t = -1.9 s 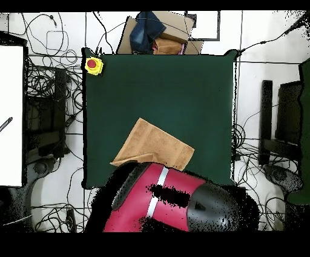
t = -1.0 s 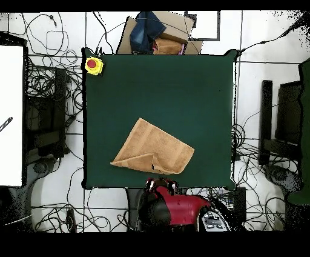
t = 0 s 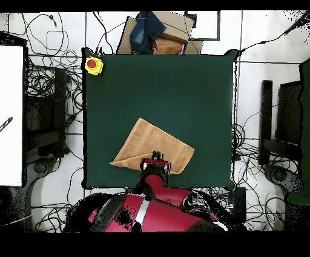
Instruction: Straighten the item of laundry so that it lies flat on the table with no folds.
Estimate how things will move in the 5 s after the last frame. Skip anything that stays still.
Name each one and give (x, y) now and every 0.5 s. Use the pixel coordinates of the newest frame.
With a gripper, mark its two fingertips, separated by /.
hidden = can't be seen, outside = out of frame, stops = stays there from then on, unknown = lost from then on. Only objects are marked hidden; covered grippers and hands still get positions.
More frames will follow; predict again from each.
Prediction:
tan towel: (153, 149) (153, 149) (153, 149) (153, 149) (153, 149) (153, 150) (153, 152) (153, 154) stops
gripper: (158, 151)/(158, 151) (159, 151)/(159, 151) (162, 149)/(162, 149) (163, 147)/(163, 147) (161, 161)/(161, 161) (159, 180)/(159, 180) (162, 181)/(162, 181) (160, 148)/(160, 148) (161, 139)/(161, 139) (158, 146)/(166, 146) (157, 144)/(165, 145)

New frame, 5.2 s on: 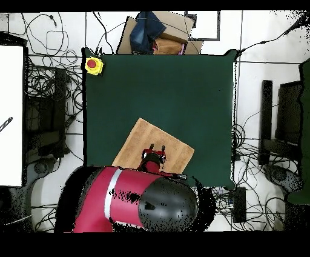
gripper: (153, 145)/(162, 146) (148, 152)/(156, 152) (148, 150)/(156, 150) (148, 149)/(155, 150) (148, 149)/(155, 149) (144, 143)/(151, 143) (138, 130)/(146, 130) (143, 137)/(150, 138) (155, 172)/(164, 173) (150, 153)/(158, 153) (145, 148)/(152, 148)

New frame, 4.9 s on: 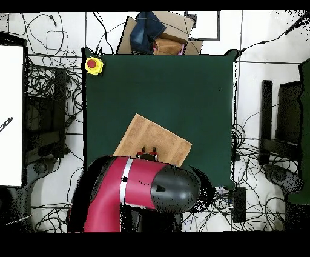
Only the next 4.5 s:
tan towel: (150, 154) (150, 154) (150, 154) (151, 153) (151, 153) (151, 151) (151, 150) (151, 149) stops
gripper: (145, 148)/(152, 148) (145, 148)/(152, 148) (145, 147)/(152, 146) (145, 146)/(153, 145) (145, 145)/(153, 145) (146, 143)/(153, 143) (146, 143)/(153, 142) (146, 142)/(153, 141) (146, 141)/(153, 140) (146, 138)/(154, 137)

